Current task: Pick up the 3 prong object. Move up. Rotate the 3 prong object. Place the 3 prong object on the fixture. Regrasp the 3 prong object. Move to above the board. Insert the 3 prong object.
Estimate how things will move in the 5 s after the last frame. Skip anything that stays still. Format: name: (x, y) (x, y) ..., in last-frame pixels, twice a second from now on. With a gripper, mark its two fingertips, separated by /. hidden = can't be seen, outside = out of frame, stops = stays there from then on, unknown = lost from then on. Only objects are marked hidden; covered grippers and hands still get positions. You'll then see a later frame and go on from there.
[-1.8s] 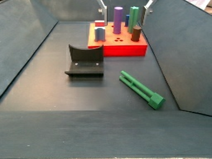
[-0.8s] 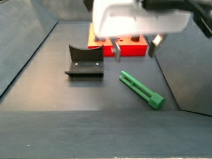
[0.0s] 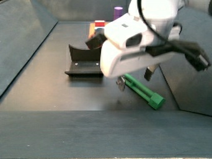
green three-prong object: (143, 90) (143, 90) (142, 90) (142, 88) (143, 86) (144, 75) (142, 56) (140, 54) (137, 54) (134, 53) (132, 52)
gripper: (123, 88)/(145, 80) (125, 95)/(146, 86) (132, 92)/(142, 88) (133, 91)/(142, 87) (133, 90)/(142, 86) (136, 78)/(146, 74) (130, 56)/(140, 53) (129, 55)/(141, 54) (129, 54)/(142, 56) (130, 53)/(141, 57) (131, 52)/(140, 58)

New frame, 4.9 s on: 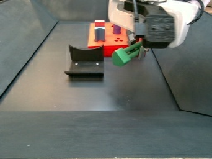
green three-prong object: (131, 53) (133, 51) (135, 50) (136, 49) (136, 49) (138, 50) (138, 51) (138, 53) (137, 61) (133, 71) (132, 74)
gripper: (131, 52)/(141, 58) (132, 52)/(139, 58) (134, 52)/(137, 58) (136, 52)/(135, 58) (138, 52)/(133, 58) (140, 53)/(131, 57) (141, 54)/(130, 56) (141, 55)/(129, 55) (140, 64)/(128, 64) (137, 75)/(127, 75) (144, 71)/(120, 71)

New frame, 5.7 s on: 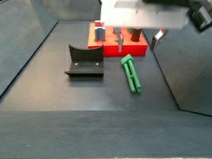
gripper: (149, 51)/(122, 51) (148, 49)/(124, 54) (144, 47)/(127, 57) (140, 46)/(132, 59) (136, 45)/(137, 60) (131, 45)/(142, 60) (127, 46)/(146, 59) (124, 47)/(149, 57) (122, 49)/(151, 55) (122, 51)/(150, 53) (122, 60)/(148, 61)

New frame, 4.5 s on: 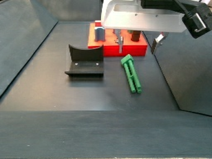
green three-prong object: (132, 74) (132, 74) (132, 74) (133, 71) (135, 65) (138, 51) (143, 32) (135, 25) (123, 21) (110, 21) (98, 15)
gripper: (122, 51)/(150, 53) (122, 60)/(148, 61) (121, 71)/(145, 72) (126, 76)/(137, 76) (127, 67)/(139, 67) (129, 55)/(141, 55) (132, 37)/(146, 38) (130, 26)/(143, 27) (114, 26)/(127, 27) (103, 26)/(115, 26) (92, 20)/(104, 21)

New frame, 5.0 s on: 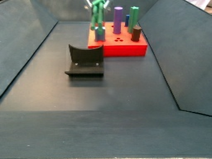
green three-prong object: (98, 15) (89, 14) (85, 15) (86, 30) (86, 45) (85, 49) stops
gripper: (92, 20)/(104, 21) (79, 15)/(92, 16) (78, 14)/(91, 15) (80, 30)/(92, 30) (81, 51)/(91, 50) (80, 53)/(91, 53) (73, 48)/(96, 47) (69, 28)/(95, 28) (67, 3)/(94, 1) outside outside

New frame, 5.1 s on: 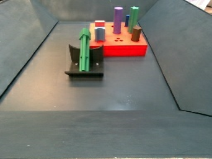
green three-prong object: (85, 49) (85, 49) (85, 49) (85, 49) (85, 49) (85, 49) (85, 49) (85, 49) (85, 49) (87, 34) (89, 18)
gripper: outside outside outside outside outside (72, 7)/(99, 4) (75, 27)/(100, 25) (76, 41)/(99, 39) (76, 46)/(98, 44) (83, 36)/(93, 34) (84, 17)/(95, 15)

